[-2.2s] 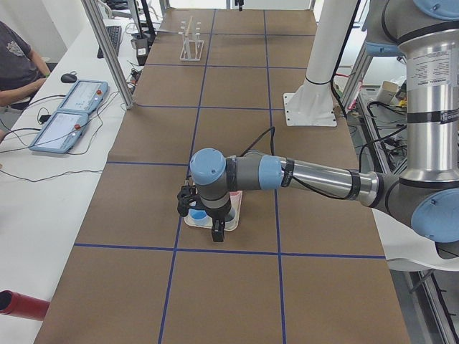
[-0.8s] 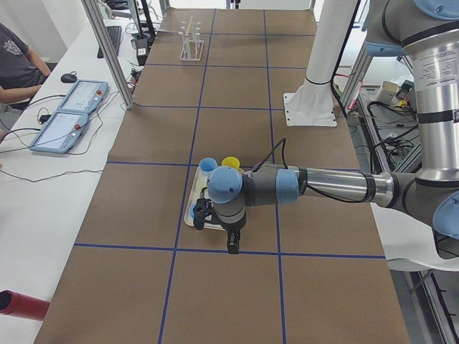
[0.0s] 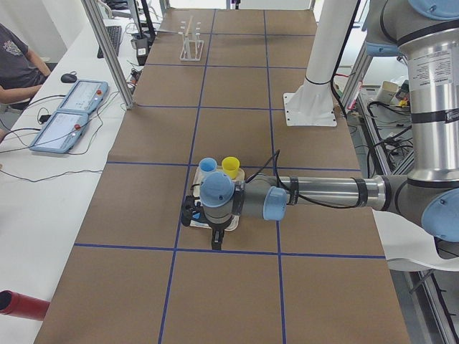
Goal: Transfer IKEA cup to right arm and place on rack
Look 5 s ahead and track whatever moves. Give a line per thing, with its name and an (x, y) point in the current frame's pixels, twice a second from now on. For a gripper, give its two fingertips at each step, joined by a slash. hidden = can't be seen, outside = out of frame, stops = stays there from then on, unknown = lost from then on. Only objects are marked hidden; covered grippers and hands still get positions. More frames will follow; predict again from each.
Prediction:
gray cup: hidden hidden hidden (228, 215) hidden hidden hidden (222, 191) (220, 166) (216, 137) (212, 111)
robot's left gripper: (218, 243)/(222, 217) (214, 239)/(216, 216) (218, 234)/(221, 212) (222, 235)/(225, 213) (222, 234)/(225, 215) (221, 230)/(222, 221) (223, 221)/(223, 220) (220, 206)/(220, 205) (220, 177)/(220, 176) (213, 139)/(213, 139) (213, 108)/(213, 108)
robot's right gripper: (238, 11)/(234, 6) (238, 12)/(235, 7) (238, 12)/(235, 7) (239, 13)/(235, 9) (239, 14)/(235, 10) (239, 14)/(235, 10) (239, 15)/(235, 10) (239, 16)/(234, 13) (235, 23)/(229, 20) (222, 25)/(218, 23) (215, 41)/(212, 38)

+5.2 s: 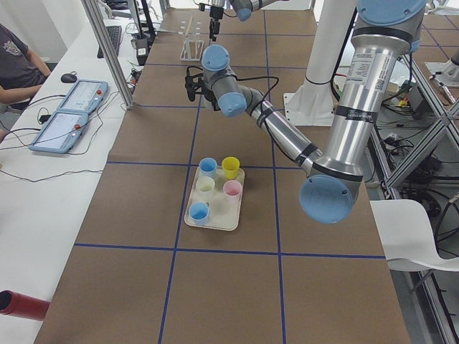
gray cup: (210, 102) hidden hidden hidden hidden (229, 48) (232, 43) (234, 38) stops
robot's left gripper: (216, 99)/(216, 98) (230, 86)/(229, 86) (234, 81)/(234, 80) (235, 73)/(234, 73) (232, 66)/(232, 65) (235, 54)/(235, 53) (238, 49)/(238, 49) (241, 44)/(240, 43) stops
robot's right gripper: (214, 45)/(212, 43) (216, 51)/(215, 51) (221, 51)/(219, 55) (230, 48)/(227, 57) (234, 39)/(232, 52) (237, 35)/(237, 51) (236, 31)/(236, 48) (237, 27)/(237, 46) stops

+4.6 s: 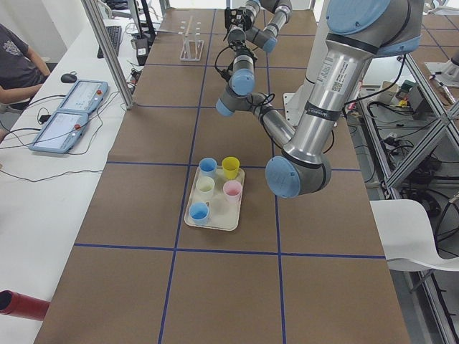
gray cup: (237, 37) (237, 37) (238, 37) (238, 37) (240, 39) (235, 41) (229, 44) (222, 42) (212, 30) (201, 18) (199, 18)
robot's left gripper: (243, 43)/(243, 43) (244, 43)/(244, 43) (245, 43)/(244, 43) (245, 43)/(245, 43) (247, 45)/(245, 43) (252, 51)/(238, 40) (244, 64)/(229, 50) (229, 89)/(218, 72) (211, 109)/(203, 90) (201, 124)/(192, 105) (198, 131)/(190, 112)
robot's right gripper: (236, 25)/(237, 45) (237, 25)/(237, 45) (236, 25)/(236, 45) (236, 27)/(236, 45) (236, 29)/(236, 44) (237, 28)/(237, 43) (234, 28)/(233, 42) (221, 39)/(219, 47) (203, 21)/(202, 24) (198, 15)/(198, 13) (202, 16)/(202, 13)

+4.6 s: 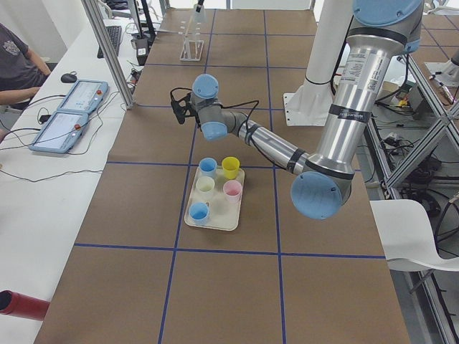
gray cup: (199, 15) (200, 18) (201, 22) (201, 25) (200, 28) (198, 31) (198, 34) (197, 37) stops
robot's left gripper: (199, 127)/(191, 108) (197, 131)/(190, 113) (198, 132)/(190, 113) (198, 132)/(190, 114) (198, 131)/(190, 112) (198, 128)/(191, 110) (198, 128)/(191, 109) (199, 128)/(191, 109) (199, 128)/(192, 110) (213, 150)/(207, 131) (226, 186)/(221, 167)
robot's right gripper: (199, 14)/(198, 12) (202, 18)/(202, 14) (202, 23)/(203, 19) (200, 26)/(200, 21) (197, 28)/(198, 23) (197, 31)/(198, 26) (197, 35)/(197, 31) (196, 37)/(197, 32) (196, 36)/(196, 31) (196, 33)/(196, 28) (199, 31)/(199, 26)

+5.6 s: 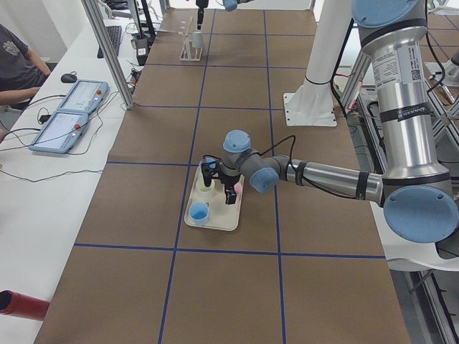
pink cup: (232, 191) (232, 191) (232, 191) (233, 186) (235, 175) hidden hidden hidden hidden (226, 34) (227, 29)
robot's left gripper: (227, 203)/(223, 185) (229, 205)/(225, 188) (233, 204)/(231, 193) (236, 192)/(236, 192) (237, 180)/(237, 179) (230, 151)/(230, 150) (223, 108)/(223, 108) (236, 70)/(236, 70) (235, 58)/(235, 58) (231, 43)/(231, 42) (230, 34)/(229, 34)
robot's right gripper: (200, 31)/(200, 26) (201, 32)/(201, 27) (202, 32)/(201, 27) (202, 32)/(201, 27) (202, 31)/(202, 26) (203, 32)/(204, 29) (207, 36)/(209, 37) (217, 30)/(218, 36) (219, 19)/(220, 30) (226, 17)/(228, 32) (227, 13)/(229, 30)

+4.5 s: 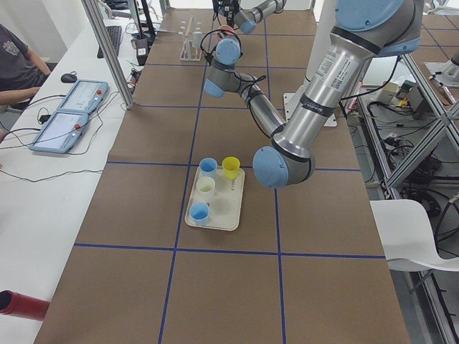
pink cup: (226, 34) (227, 30) (228, 25) (229, 22) (231, 22) (233, 22) (234, 22) (234, 22) (234, 21) (229, 20) (214, 18)
robot's left gripper: (231, 43)/(231, 43) (230, 35)/(229, 34) (232, 32)/(232, 32) (236, 30)/(236, 30) (239, 31)/(239, 31) (240, 30)/(240, 30) (241, 29)/(241, 29) (241, 29)/(241, 29) (246, 32)/(236, 26) (238, 49)/(222, 35) (224, 83)/(212, 64)
robot's right gripper: (226, 17)/(228, 32) (227, 13)/(229, 30) (229, 12)/(230, 29) (230, 12)/(231, 30) (231, 13)/(233, 31) (232, 13)/(233, 31) (232, 13)/(234, 31) (233, 15)/(234, 30) (234, 14)/(235, 29) (229, 13)/(230, 28) (217, 25)/(216, 34)

